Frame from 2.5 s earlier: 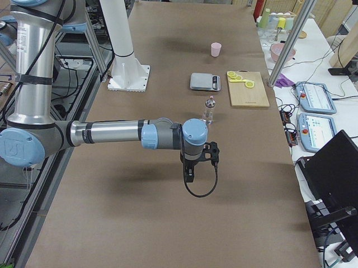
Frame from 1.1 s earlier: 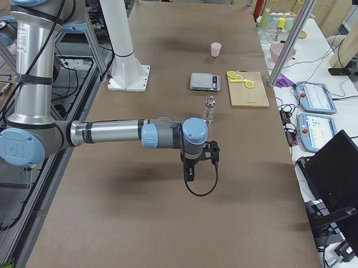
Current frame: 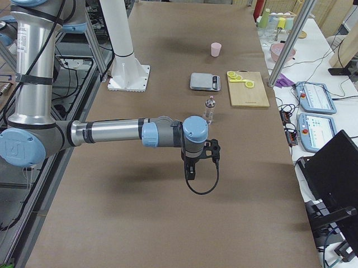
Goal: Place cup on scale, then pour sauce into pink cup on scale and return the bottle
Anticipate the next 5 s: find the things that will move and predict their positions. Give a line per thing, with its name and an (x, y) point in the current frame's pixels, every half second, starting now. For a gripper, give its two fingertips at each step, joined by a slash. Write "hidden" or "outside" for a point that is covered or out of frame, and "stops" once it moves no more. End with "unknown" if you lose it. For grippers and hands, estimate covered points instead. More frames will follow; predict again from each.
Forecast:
pink cup: (216, 50) (216, 50) (216, 50) (216, 50) (216, 50) (216, 50) (216, 50) (215, 52) (212, 58) (209, 63) (207, 67)
robot's left gripper: outside/(204, 0) outside/(209, 4) (211, 15)/(211, 20) (213, 31)/(214, 36) (215, 39)/(217, 44) (215, 43)/(216, 47) (215, 45)/(216, 48) (216, 45)/(216, 46) (219, 43)/(219, 43) (211, 54)/(211, 54) (205, 65)/(205, 65)
robot's right gripper: (188, 157)/(190, 176) (189, 155)/(190, 174) (191, 154)/(193, 173) (194, 151)/(196, 169) (195, 151)/(197, 169) stops

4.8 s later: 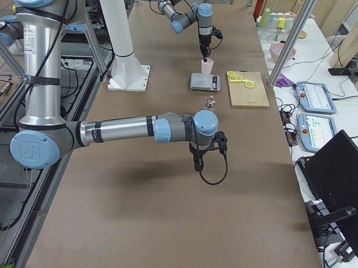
robot's left gripper: (205, 62)/(206, 62) (204, 68)/(204, 68) (203, 69)/(203, 69) (201, 60)/(204, 65) (202, 42)/(205, 49) (203, 34)/(206, 41) (204, 33)/(206, 40) stops
robot's right gripper: (194, 149)/(197, 167) (195, 148)/(197, 166) (195, 147)/(198, 165) (197, 141)/(200, 159) (197, 119)/(202, 135) (195, 102)/(200, 116) (191, 99)/(195, 112) (194, 99)/(197, 111) (198, 102)/(201, 115) (199, 104)/(203, 116) (204, 105)/(207, 117)

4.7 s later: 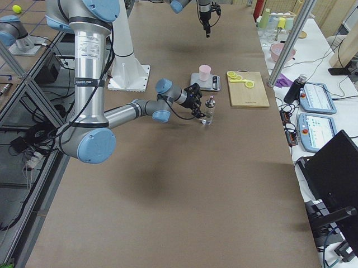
clear glass sauce bottle: (209, 111) (209, 111) (209, 111) (209, 111) (209, 111) (210, 106) (213, 99) (216, 91) (215, 86) (214, 81) (213, 77)
robot's left gripper: (205, 32)/(207, 39) (206, 32)/(209, 39) (206, 32)/(209, 39) (206, 32)/(209, 39) (206, 33)/(209, 39) (206, 33)/(209, 39) (208, 30)/(210, 37) (209, 26)/(210, 33) (211, 18)/(210, 26) stops
robot's right gripper: (201, 105)/(204, 116) (205, 106)/(208, 117) (206, 108)/(209, 118) (206, 109)/(209, 119) (207, 110)/(210, 119) (208, 109)/(211, 116) (211, 105)/(214, 111) (214, 94)/(218, 99) (214, 82)/(217, 85) (212, 79)/(216, 80) (211, 81)/(216, 79)

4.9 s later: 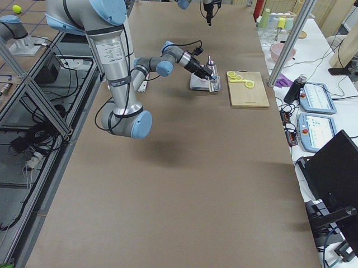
clear glass sauce bottle: (213, 76) (213, 77) (214, 78) (215, 80) (216, 80) (216, 80) (216, 79) (216, 79) (216, 81) (217, 84) (218, 88)
robot's right gripper: (211, 81)/(216, 79) (212, 81)/(217, 76) (213, 81)/(218, 76) (214, 83)/(219, 77) (216, 84)/(220, 77) (216, 84)/(220, 76) (216, 84)/(220, 75) (217, 83)/(220, 74) (215, 85)/(220, 78) (214, 86)/(218, 83) (217, 93)/(222, 92)

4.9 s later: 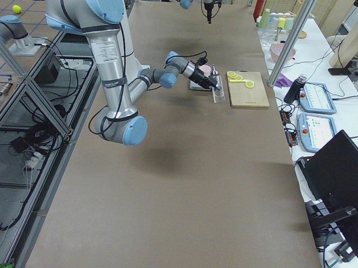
clear glass sauce bottle: (217, 87) (221, 98) (224, 109) (224, 116) (224, 124) (223, 128) (222, 132) (221, 134) stops
robot's right gripper: (216, 92)/(221, 90) (220, 103)/(226, 104) (222, 108)/(226, 114) (222, 117)/(225, 125) (222, 123)/(225, 131) (222, 127)/(224, 136) (221, 130)/(223, 139) (220, 133)/(222, 141) stops

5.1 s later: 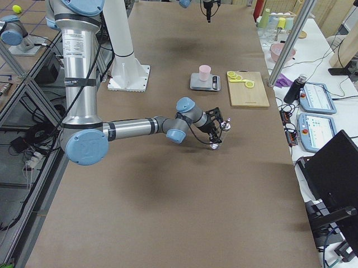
robot's left gripper: (210, 16)/(209, 24) (210, 16)/(209, 24) (210, 16)/(209, 24) (209, 16)/(208, 23) (208, 15)/(207, 23) (208, 11)/(208, 17) outside/(206, 0) outside stops
robot's right gripper: (218, 133)/(221, 142) (217, 131)/(221, 144) (213, 130)/(217, 143) (202, 129)/(206, 143) (207, 134)/(211, 151) (217, 141)/(220, 158) (212, 149)/(214, 167) (201, 160)/(201, 178) (197, 155)/(195, 173) (191, 161)/(186, 179) (189, 161)/(184, 179)

